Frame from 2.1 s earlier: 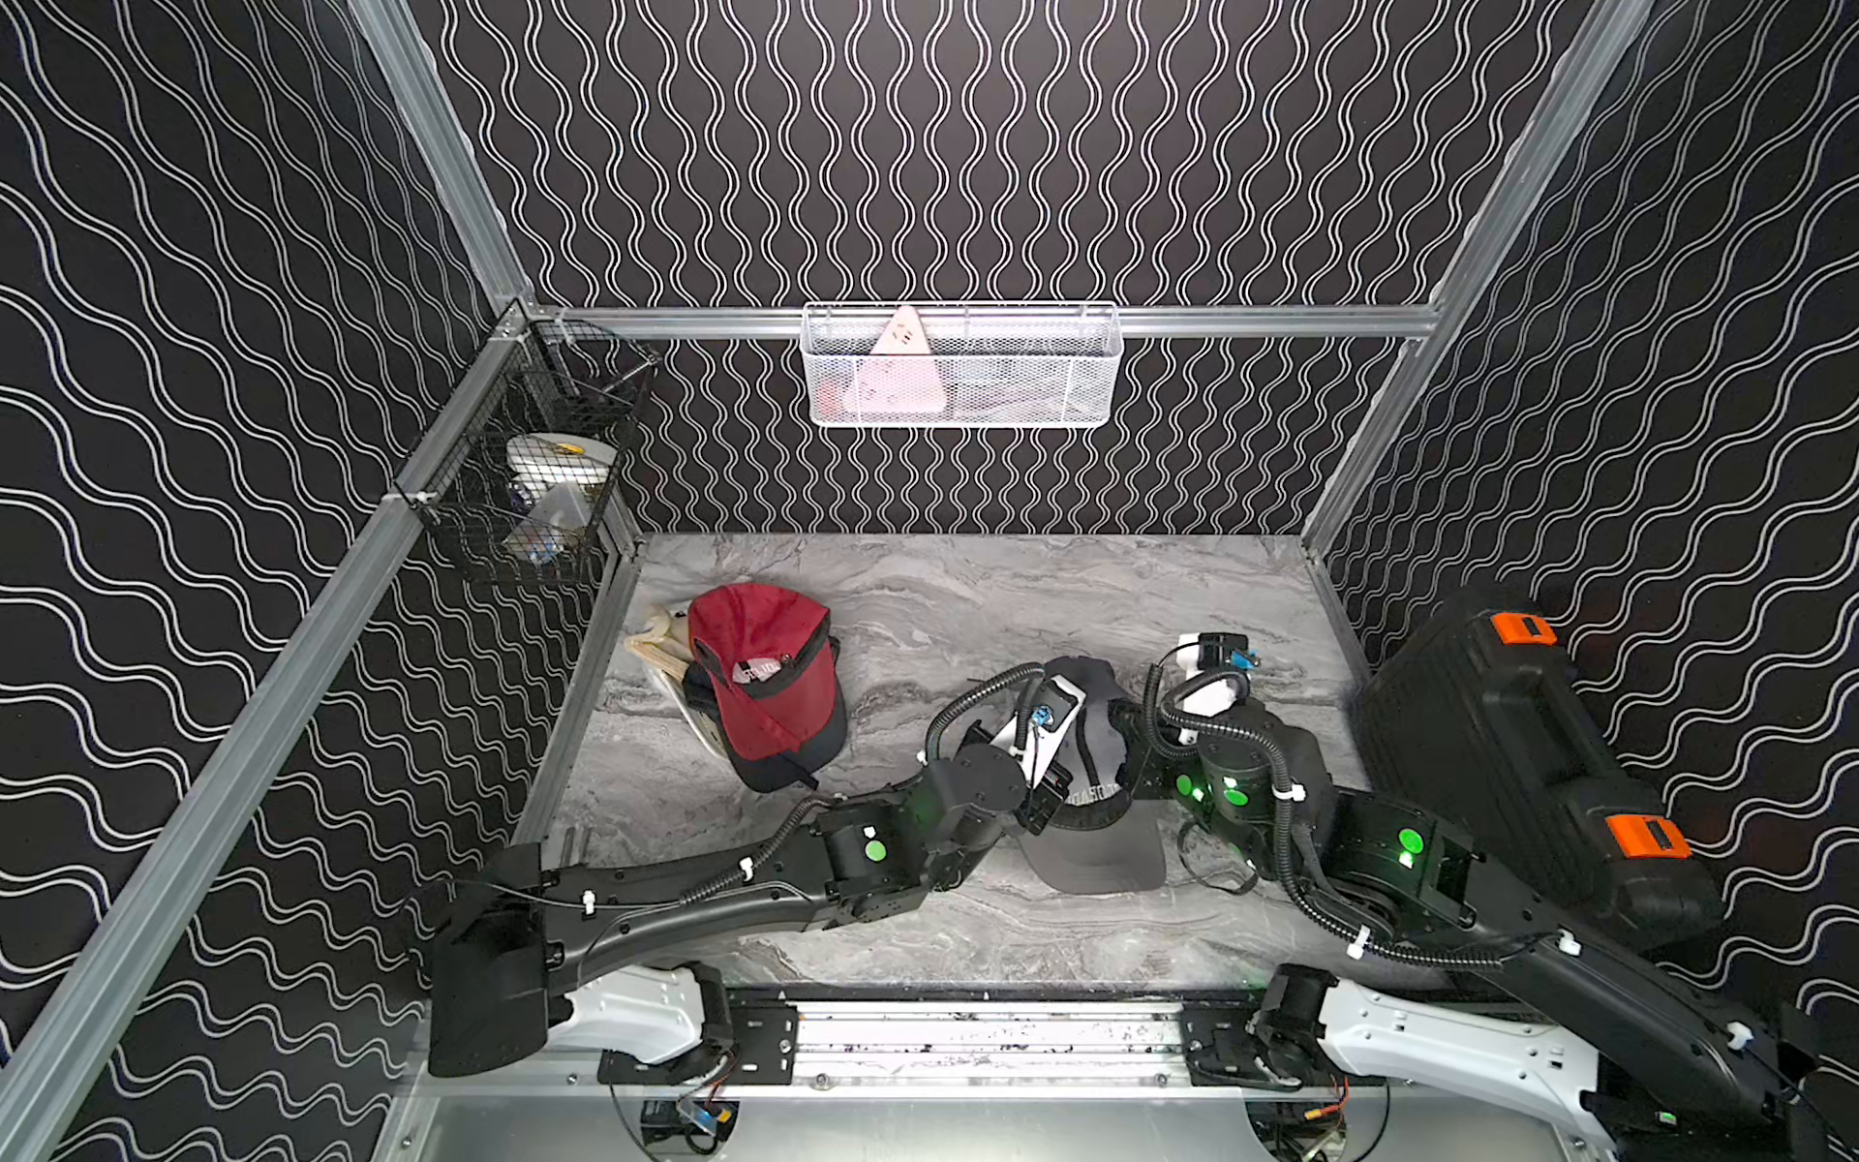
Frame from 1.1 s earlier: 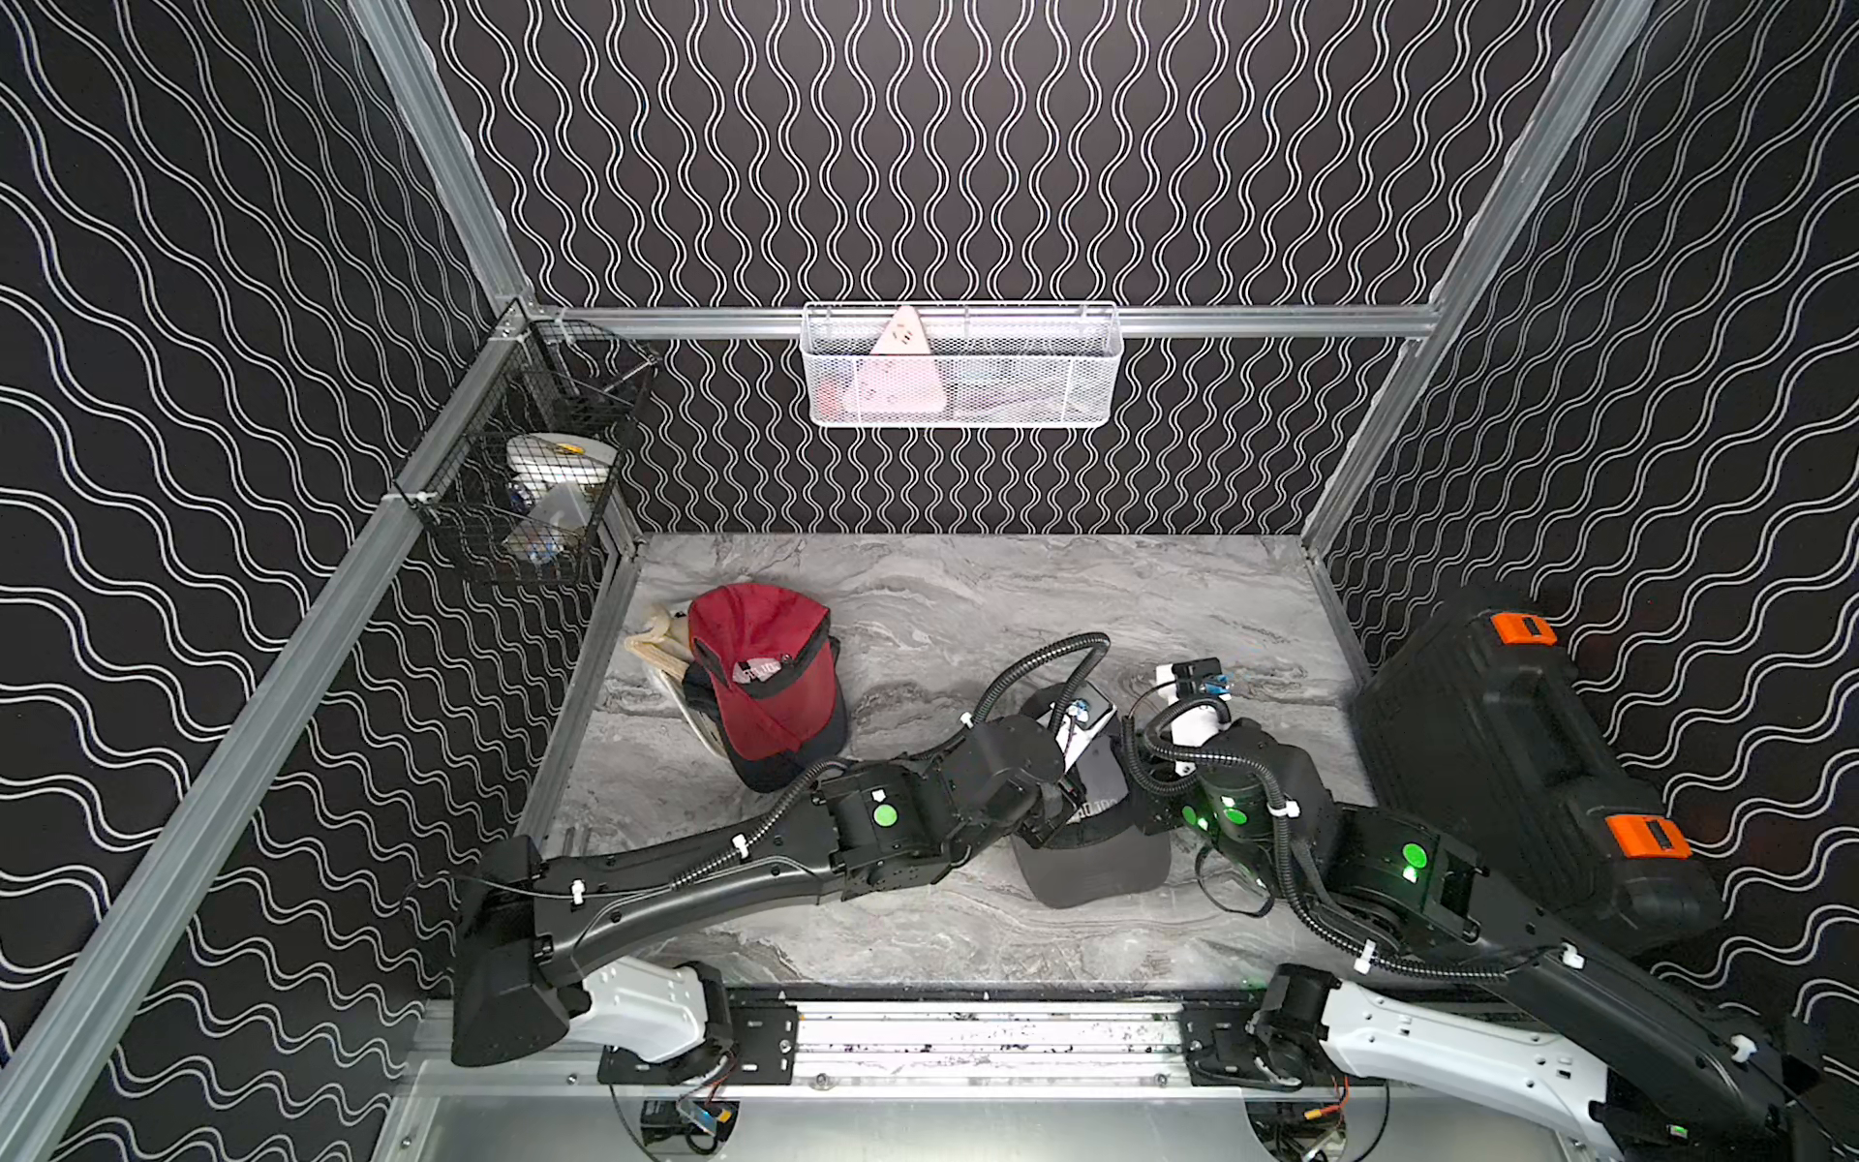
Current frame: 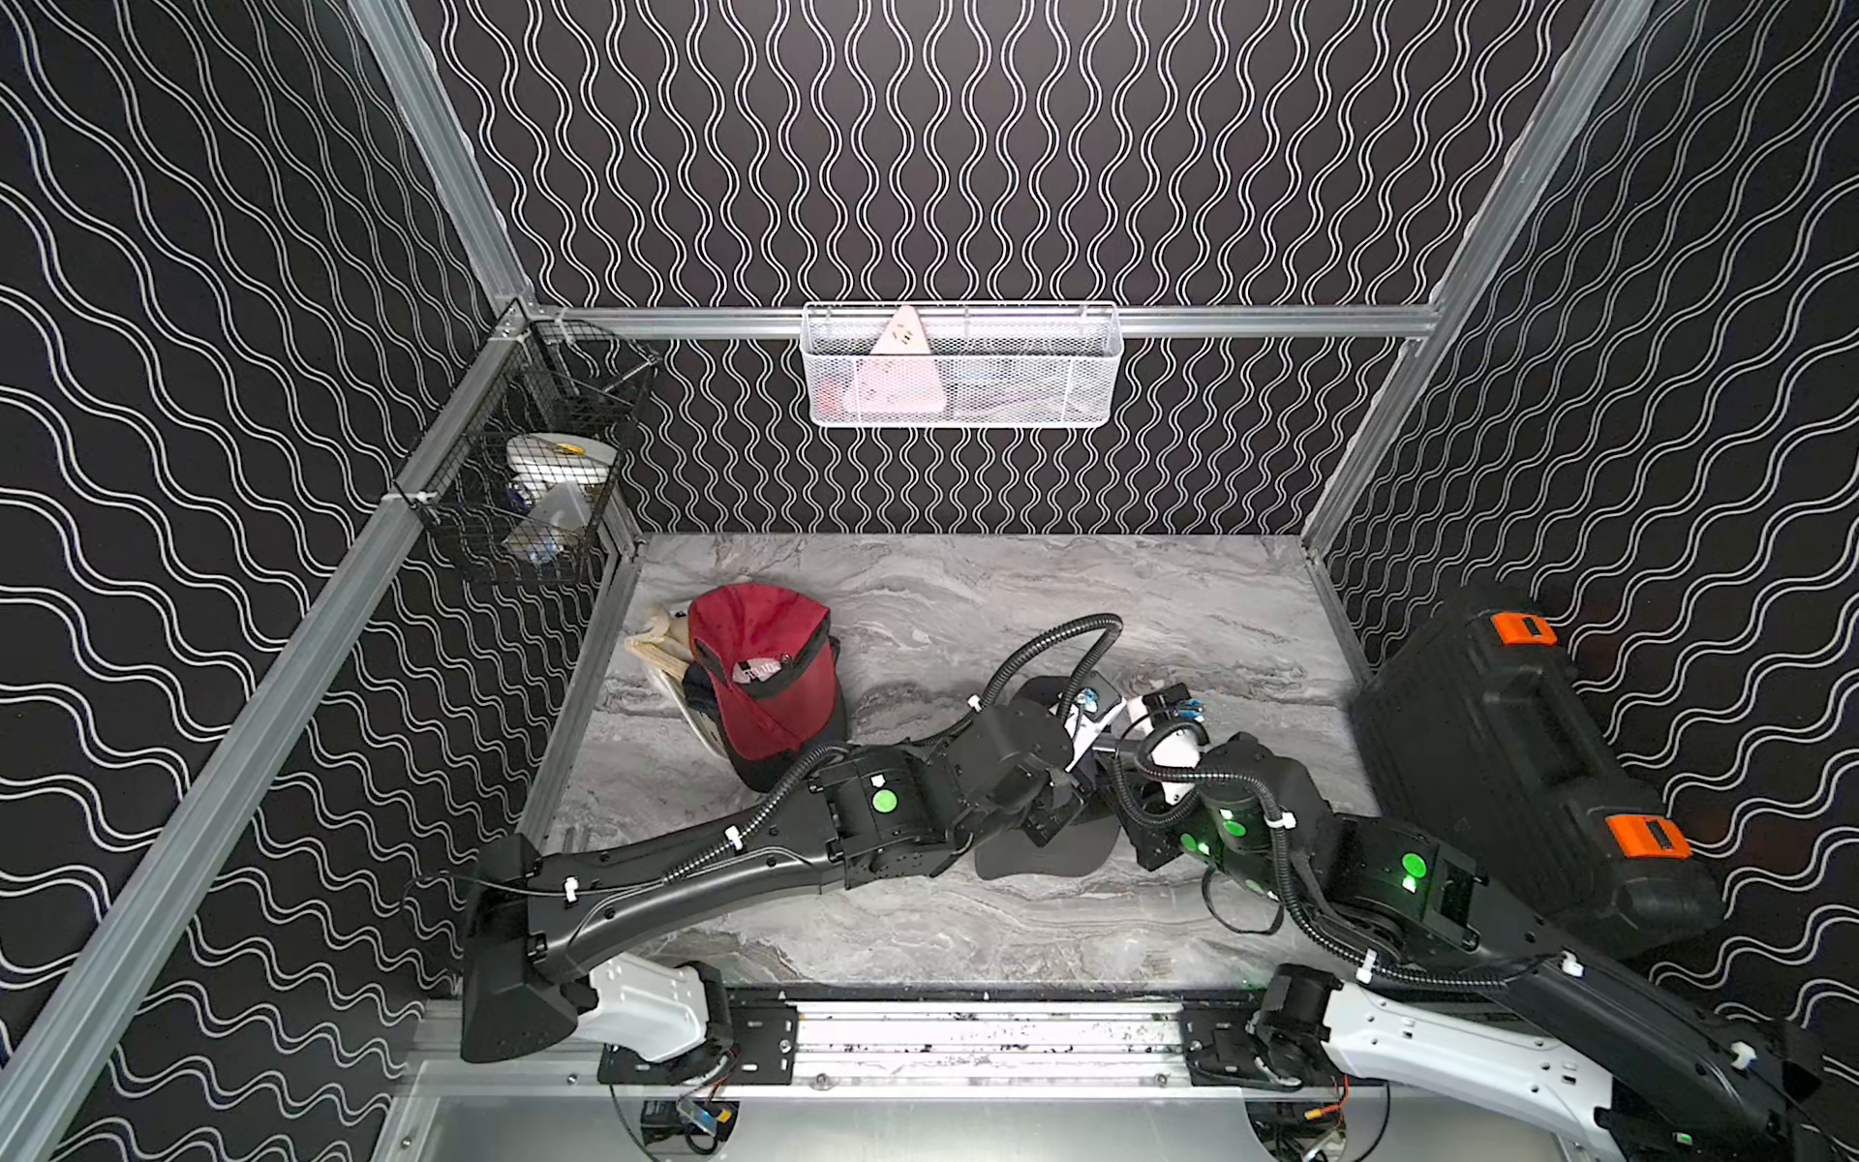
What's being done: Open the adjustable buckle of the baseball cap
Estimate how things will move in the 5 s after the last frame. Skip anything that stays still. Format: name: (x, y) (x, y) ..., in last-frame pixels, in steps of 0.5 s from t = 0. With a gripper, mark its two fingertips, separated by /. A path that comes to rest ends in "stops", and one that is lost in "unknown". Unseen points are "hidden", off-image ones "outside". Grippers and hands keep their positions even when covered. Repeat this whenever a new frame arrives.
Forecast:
gray baseball cap: (1057, 779) (1065, 793) (1078, 810) (1083, 823) (1078, 825) (1076, 823) (1089, 825) (1093, 819) (1098, 811) (1104, 802) (1110, 796)
robot's left gripper: (1075, 747)/(1079, 752) (1077, 752)/(1081, 757) (1086, 764)/(1090, 769) (1087, 771)/(1091, 776) (1089, 774)/(1093, 779) (1092, 773)/(1096, 778) (1096, 778)/(1100, 783) (1095, 781)/(1099, 786) (1092, 783)/(1096, 788) stops
robot's right gripper: (1098, 780)/(1115, 772) (1096, 769)/(1113, 760) (1096, 760)/(1112, 752) (1092, 766)/(1108, 757) (1092, 773)/(1107, 763) (1091, 772)/(1105, 762) (1106, 762)/(1110, 759) (1122, 754)/(1124, 752) (1142, 744)/(1145, 743) (1159, 737)/(1162, 736) (1176, 734)/(1179, 733)

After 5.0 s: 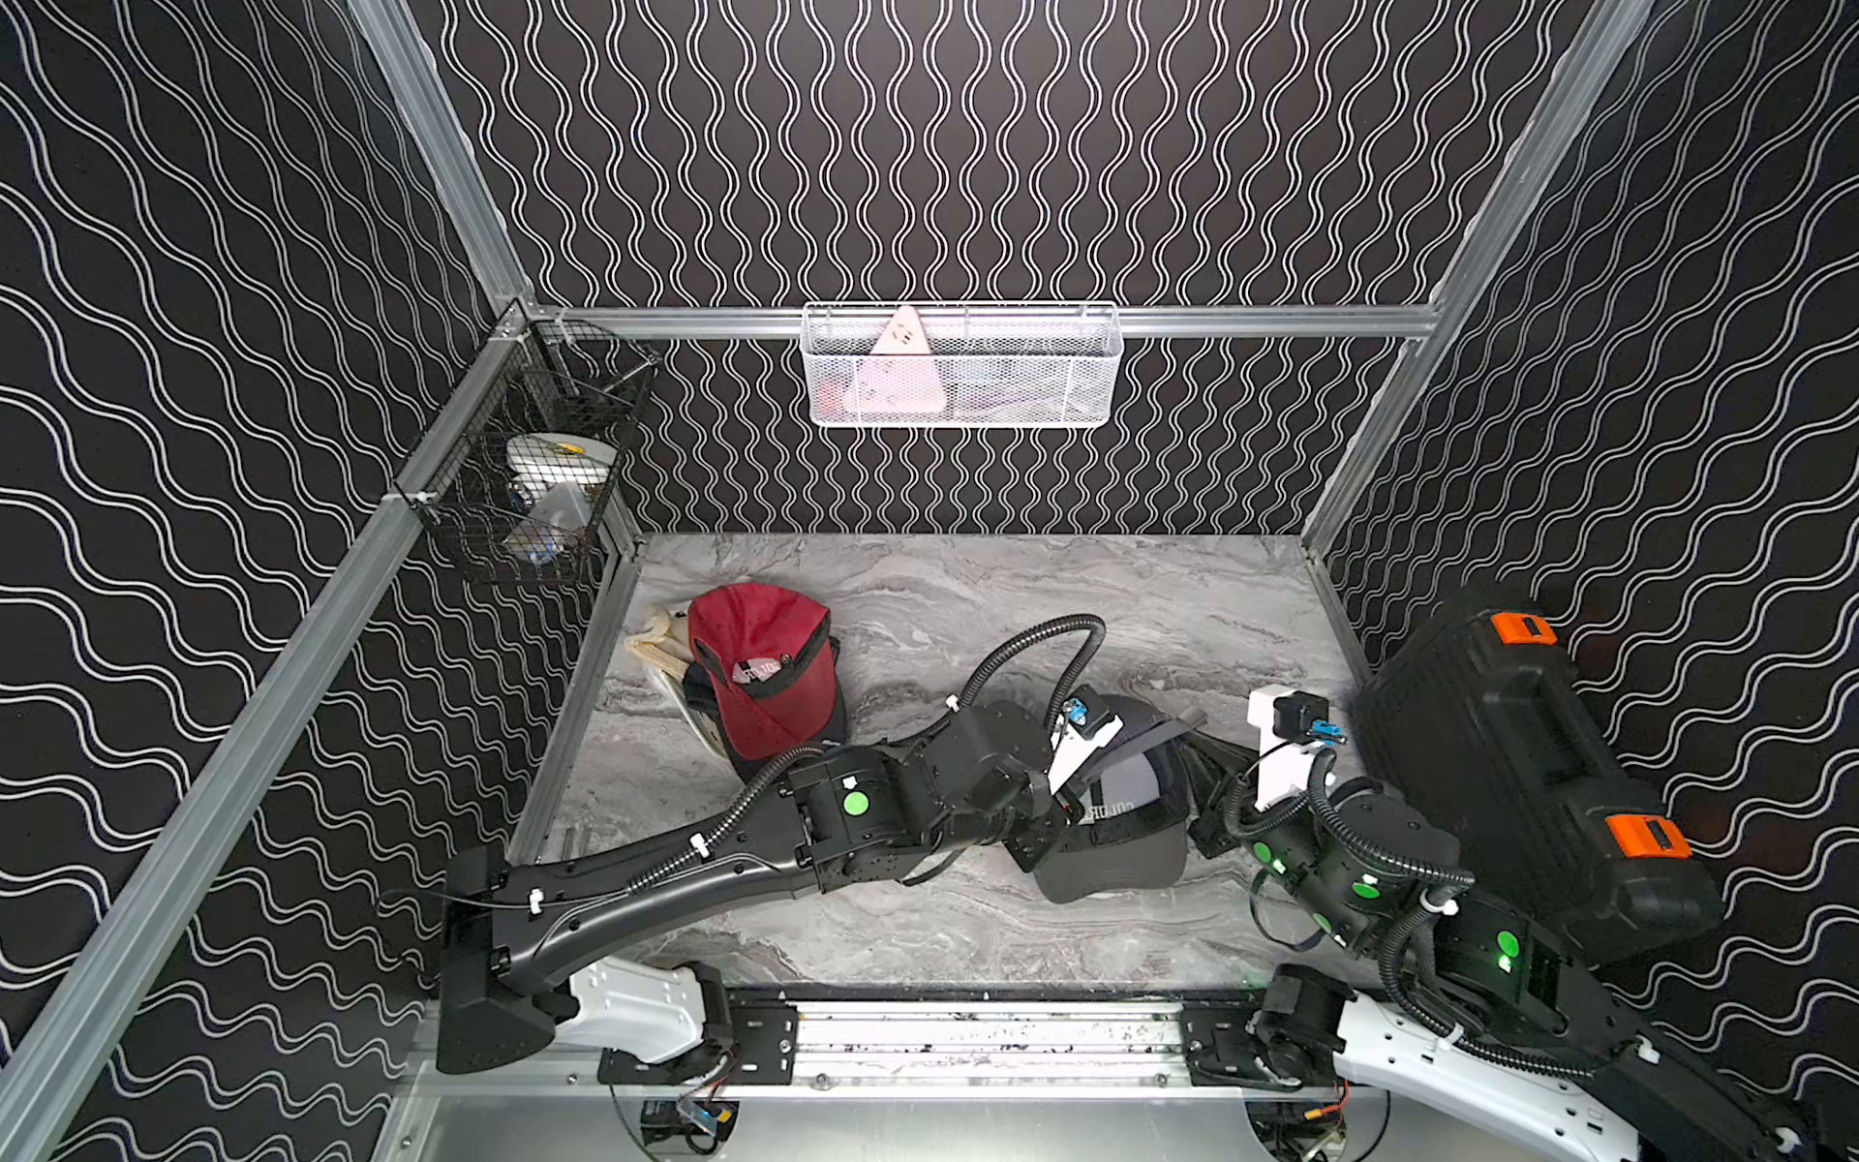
gray baseball cap: (1110, 796) (1118, 796) (1102, 810) (1081, 819) (1046, 790) (1002, 748) (952, 711) (903, 674) stops
robot's left gripper: (1079, 785)/(1084, 790) (1072, 786)/(1075, 791) (1066, 780)/(1070, 784) (1063, 753)/(1067, 757) (1055, 719)/(1060, 722) (1035, 670)/(1039, 673) (969, 607)/(974, 609) (843, 589)/(908, 597) (740, 659)/(822, 655) (701, 725)/(782, 716) (685, 736)/(760, 722)
robot's right gripper: (1176, 734)/(1179, 733) (1195, 735)/(1197, 734) (1183, 747)/(1186, 746) (1152, 762)/(1161, 758) (1162, 763)/(1175, 758) (1182, 764)/(1197, 760) (1185, 765)/(1206, 760) (1185, 764)/(1209, 759) (1206, 748)/(1256, 750) (1220, 746)/(1291, 761) (1215, 761)/(1283, 778)

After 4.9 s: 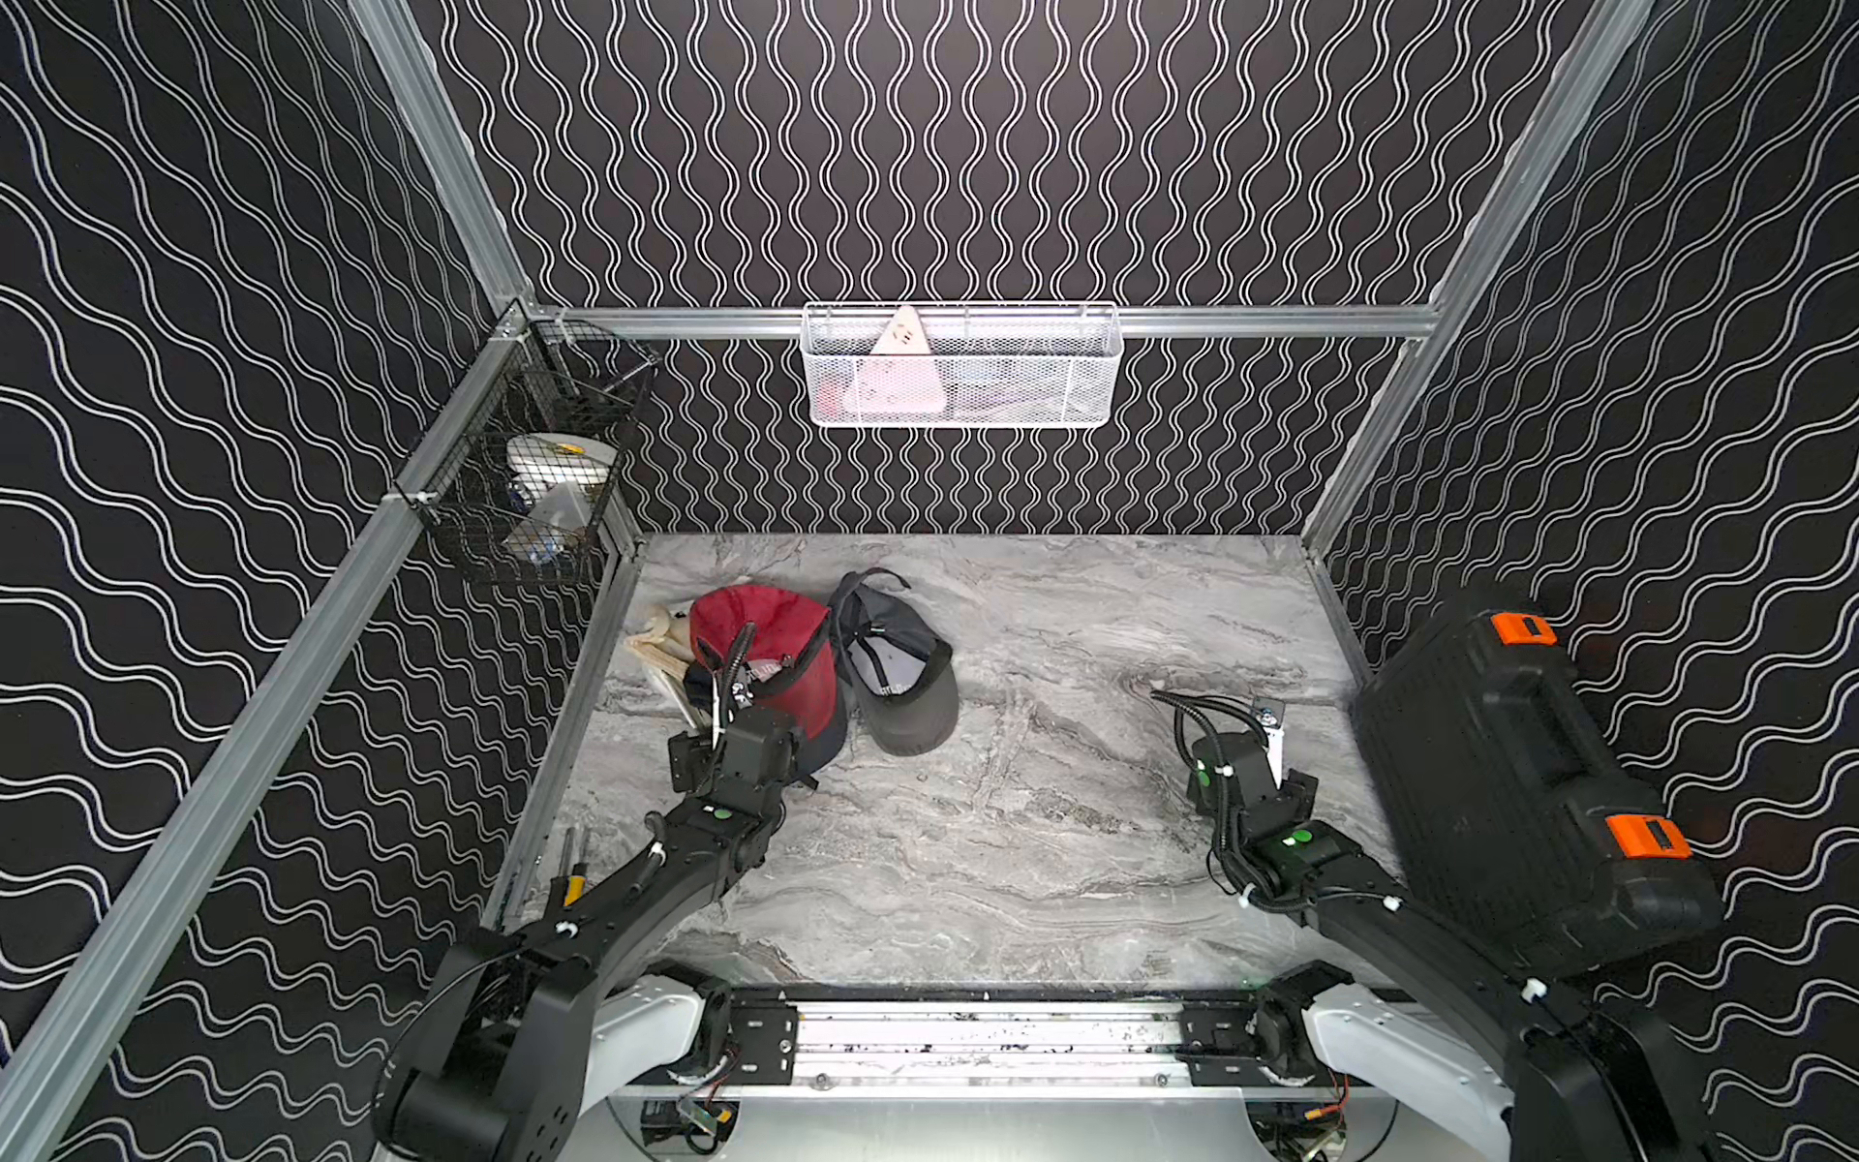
robot's left gripper: (687, 735)/(763, 723) (701, 727)/(773, 713) (717, 703)/(788, 699) (727, 705)/(797, 704) (730, 706)/(801, 707) (738, 705)/(808, 708) (739, 706)/(809, 709) (742, 713)/(812, 718) (748, 709)/(819, 717) (739, 686)/(808, 691) (742, 689)/(810, 695)
robot's right gripper: (1217, 757)/(1286, 774) (1216, 747)/(1290, 771) (1211, 719)/(1282, 741) (1214, 711)/(1287, 735) (1206, 707)/(1279, 728) (1192, 693)/(1264, 710) (1191, 712)/(1263, 725) (1191, 708)/(1264, 721) (1192, 690)/(1264, 703) stops

